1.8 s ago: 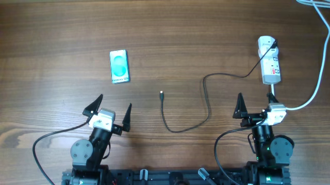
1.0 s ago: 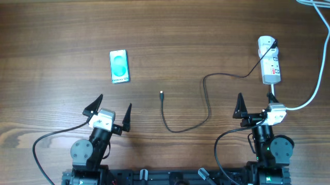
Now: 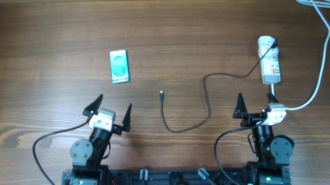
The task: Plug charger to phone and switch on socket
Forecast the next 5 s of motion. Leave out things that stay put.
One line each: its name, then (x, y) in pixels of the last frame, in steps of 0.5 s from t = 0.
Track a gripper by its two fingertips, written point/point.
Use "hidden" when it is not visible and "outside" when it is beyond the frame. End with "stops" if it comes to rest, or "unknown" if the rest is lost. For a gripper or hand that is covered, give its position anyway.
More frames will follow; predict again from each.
robot's left gripper: (103, 95)/(130, 104) (103, 95)/(130, 104) (103, 92)/(131, 103) (87, 89)/(118, 96) (91, 40)/(121, 35) (116, 44)/(116, 44) (112, 53)/(121, 51) (110, 62)/(131, 56) (108, 67)/(130, 62) (112, 78)/(131, 73) (123, 89)/(145, 83)

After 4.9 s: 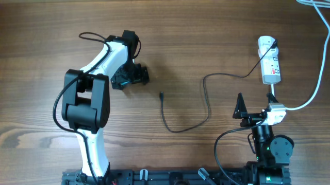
blue-screen Galaxy phone: (118, 69) (116, 69) (133, 74) (147, 81) (148, 81) (148, 81) (148, 81) (147, 81) (146, 82) (146, 82) (157, 87)
robot's left gripper: (123, 89)/(145, 85) (109, 77)/(129, 67) (126, 80)/(143, 75) (139, 89)/(162, 88) (138, 86)/(161, 83) (136, 75)/(158, 71) (136, 76)/(156, 72) (137, 78)/(155, 75) (138, 78)/(154, 76) (138, 78)/(154, 76) (150, 83)/(162, 76)
robot's right gripper: (240, 94)/(268, 93) (240, 94)/(268, 93) (240, 94)/(268, 93) (240, 94)/(268, 93) (240, 94)/(268, 93) (240, 94)/(268, 93) (240, 94)/(268, 93) (240, 94)/(268, 93) (240, 93)/(268, 93) (228, 98)/(252, 92) (233, 76)/(260, 71)

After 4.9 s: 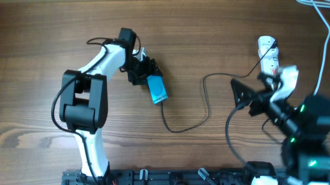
blue-screen Galaxy phone: (156, 87) (162, 90) (162, 90) (162, 90) (162, 90) (162, 90) (163, 87) (162, 69) (154, 48) (152, 38) (150, 32)
robot's left gripper: (149, 82)/(162, 76) (156, 86)/(165, 77) (156, 86)/(165, 77) (156, 86)/(165, 77) (156, 86)/(165, 76) (156, 86)/(166, 76) (156, 87)/(168, 73) (136, 55)/(150, 47) (139, 44)/(152, 47) (153, 29)/(159, 33) (155, 32)/(160, 35)
robot's right gripper: (233, 80)/(259, 74) (221, 62)/(239, 63) (172, 81)/(187, 78) (158, 93)/(171, 88) (162, 94)/(171, 92) (166, 96)/(171, 95) (167, 98)/(168, 98) (172, 73)/(173, 73) (162, 64)/(162, 64) (161, 57)/(161, 57) (159, 49)/(159, 49)

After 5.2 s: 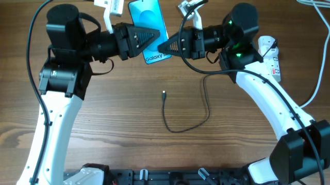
blue-screen Galaxy phone: (150, 30) (150, 31) (152, 37) (133, 57) (134, 65) (135, 74) (134, 77) (132, 76) stops
black charger cable: (208, 96) (208, 96) (208, 96) (208, 96) (208, 96) (208, 96) (212, 95) (218, 95) (223, 94) stops
robot's left gripper: (155, 32)/(159, 34) (155, 32)/(158, 33) (156, 38)/(156, 38) (134, 57)/(134, 57) (137, 74)/(138, 74) (137, 74)/(138, 74) (134, 74)/(134, 74) (131, 74)/(131, 73) stops
robot's right gripper: (159, 49)/(159, 49) (159, 50)/(158, 50) (159, 54)/(156, 51) (157, 65)/(167, 68) (191, 75)/(205, 77) (164, 97)/(170, 98) (167, 105)/(167, 105) (206, 97)/(206, 97) (196, 96)/(208, 96) (196, 97)/(202, 97) (198, 96)/(201, 97)

